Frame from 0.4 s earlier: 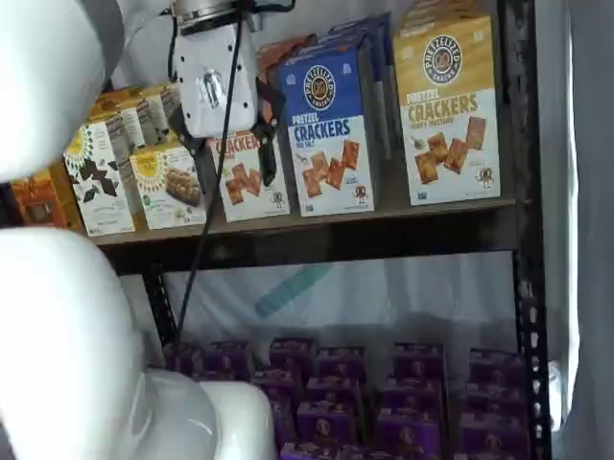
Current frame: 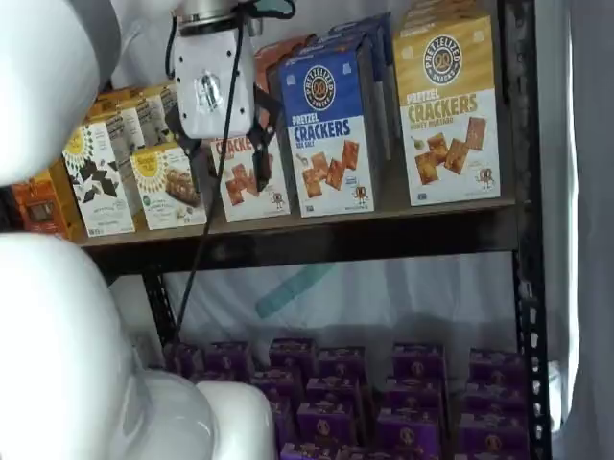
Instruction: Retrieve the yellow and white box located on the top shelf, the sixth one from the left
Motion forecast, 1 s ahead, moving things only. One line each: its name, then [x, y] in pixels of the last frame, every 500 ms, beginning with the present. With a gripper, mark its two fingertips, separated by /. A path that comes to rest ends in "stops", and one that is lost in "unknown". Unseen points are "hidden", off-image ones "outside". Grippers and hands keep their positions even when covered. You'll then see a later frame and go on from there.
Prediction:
gripper: [206, 186]/[261, 185] [230, 182]/[284, 173] [287, 156]/[340, 140]

